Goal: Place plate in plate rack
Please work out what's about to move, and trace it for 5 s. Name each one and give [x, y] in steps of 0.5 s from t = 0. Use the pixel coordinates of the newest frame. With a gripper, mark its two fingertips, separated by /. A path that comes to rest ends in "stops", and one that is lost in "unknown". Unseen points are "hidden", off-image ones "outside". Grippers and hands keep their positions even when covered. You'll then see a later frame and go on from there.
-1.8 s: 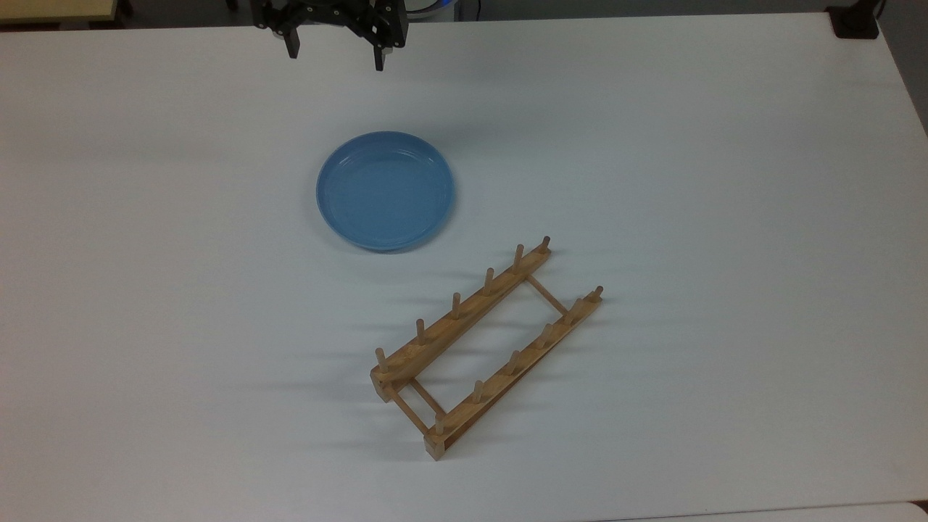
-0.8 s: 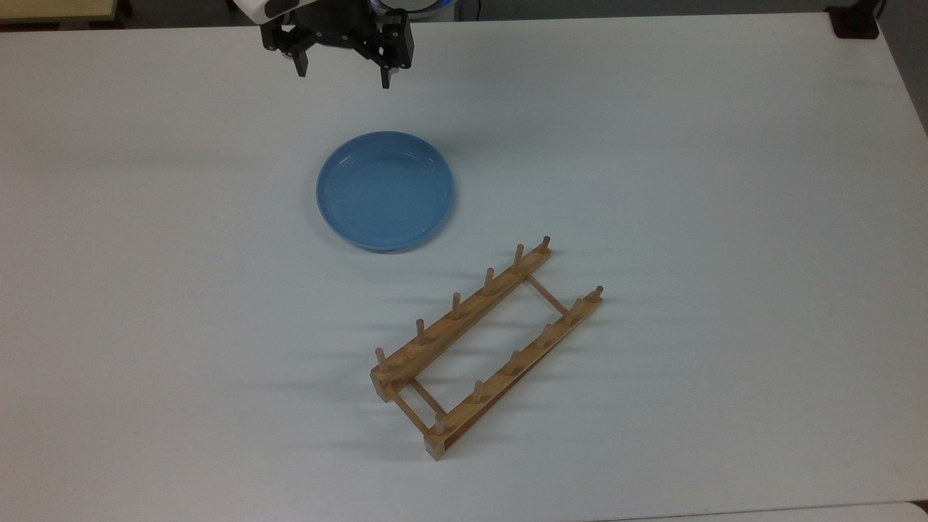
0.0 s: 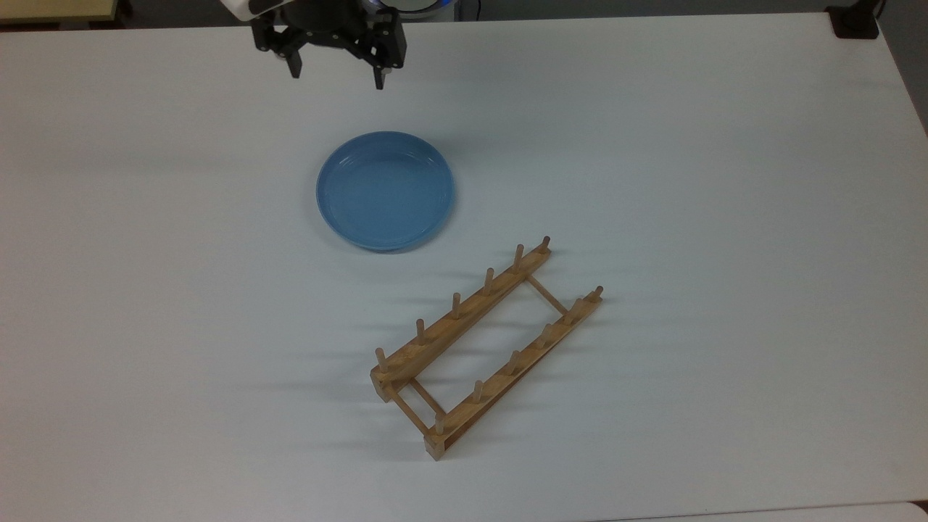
gripper: [302, 72]/[378, 83] [274, 94]/[348, 95] [264, 137]/[330, 131] [268, 169]/[323, 163] [276, 188]/[326, 182] [298, 207]/[341, 201] [310, 209]/[338, 205] [314, 210]/[337, 206] [322, 209]/[328, 208] [322, 209]/[328, 208] [318, 203]/[322, 202]

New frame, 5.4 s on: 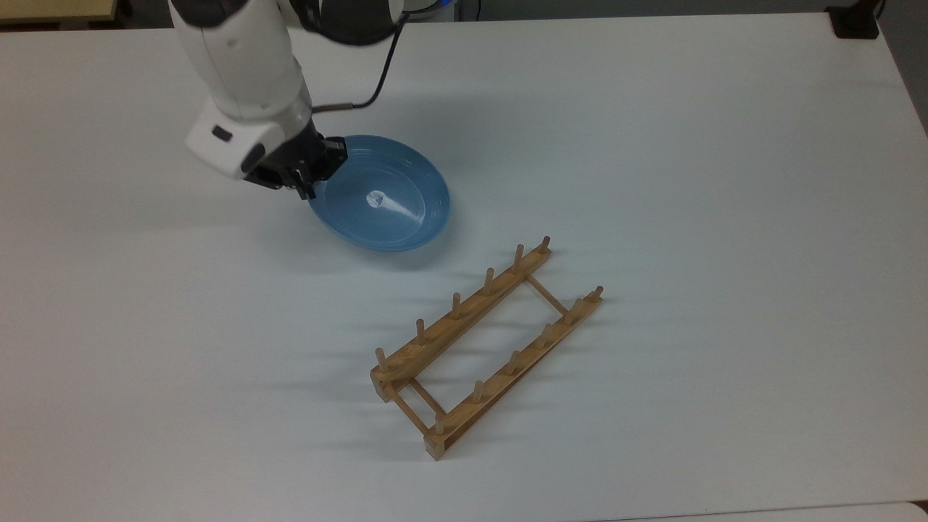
blue plate: [378, 193] [351, 192] [344, 204] [364, 224] [391, 241] [416, 252] [434, 271] [433, 280] [443, 287] [446, 305] [441, 310]
gripper: [306, 193]/[310, 192] [263, 176]/[268, 176] [242, 174]/[247, 174] [266, 180]/[273, 182] [298, 176]/[304, 178] [342, 187]/[348, 189] [368, 218]/[372, 220] [370, 223]/[374, 225] [386, 234]/[391, 237] [396, 260]/[400, 262] [402, 264]/[425, 274]

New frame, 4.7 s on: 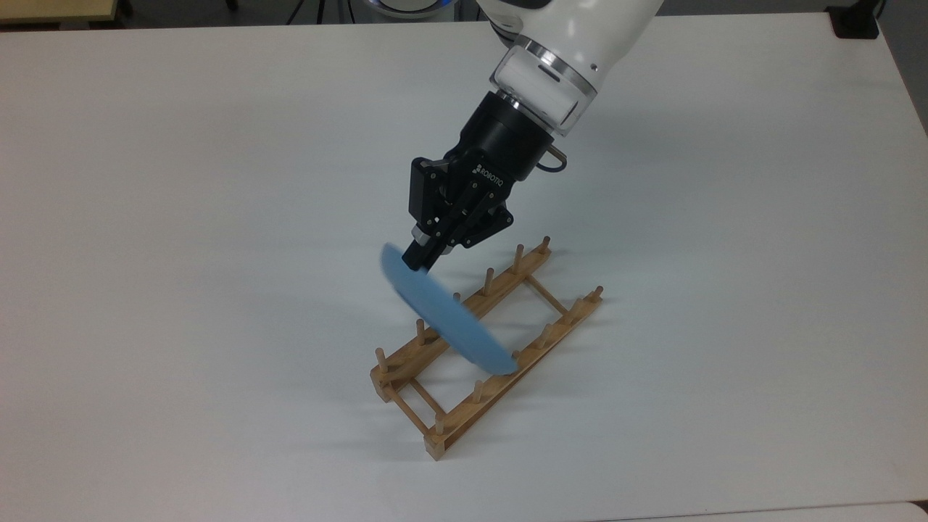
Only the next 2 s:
gripper: [407, 265]/[414, 268] [392, 253]/[441, 276] [445, 210]/[527, 252] [403, 120]/[482, 152] [344, 51]/[423, 65]

